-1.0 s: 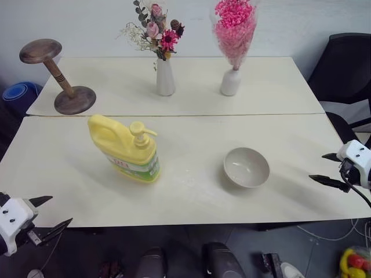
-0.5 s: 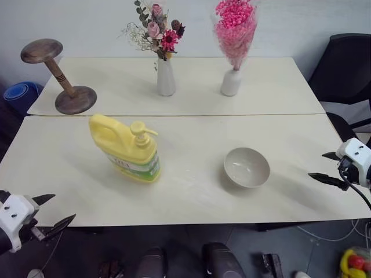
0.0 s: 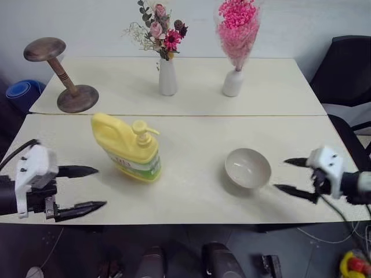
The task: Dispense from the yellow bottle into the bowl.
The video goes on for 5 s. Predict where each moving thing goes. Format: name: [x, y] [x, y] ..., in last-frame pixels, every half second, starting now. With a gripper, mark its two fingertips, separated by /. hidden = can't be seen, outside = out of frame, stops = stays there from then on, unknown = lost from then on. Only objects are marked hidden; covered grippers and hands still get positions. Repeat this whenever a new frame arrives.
beige bowl: [247, 168] [247, 168] [250, 164] [238, 150] [198, 140] [184, 134] [174, 127] [176, 128] stops
left gripper: [99, 171]/[107, 202] [123, 178]/[120, 220] [127, 164]/[124, 206] [120, 122]/[123, 158] [116, 89]/[119, 103] [133, 108]/[134, 115] [141, 117]/[141, 121] [141, 119]/[141, 123] [138, 122]/[138, 126] [141, 120]/[140, 125] [141, 118]/[140, 122]
right gripper: [283, 162]/[273, 185] [253, 178]/[246, 196] [242, 177]/[238, 189] [232, 167]/[229, 172] [201, 159]/[201, 167] [188, 151]/[187, 160] [180, 143]/[179, 153] [182, 144]/[181, 154] stops

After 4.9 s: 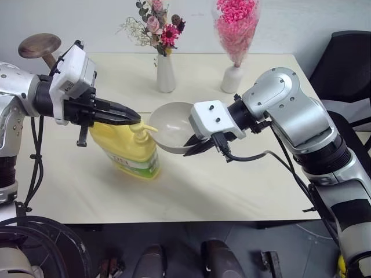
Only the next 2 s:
beige bowl: [177, 128] [176, 131] [175, 133] [184, 137] [218, 139]
left gripper: [141, 118]/[140, 122] [139, 121]/[139, 125] [138, 126]/[138, 130] [136, 99]/[136, 112] [100, 145]/[110, 176]
right gripper: [183, 146]/[183, 156] [183, 149]/[183, 159] [183, 150]/[182, 160] [190, 154]/[189, 164] [214, 155]/[212, 160]

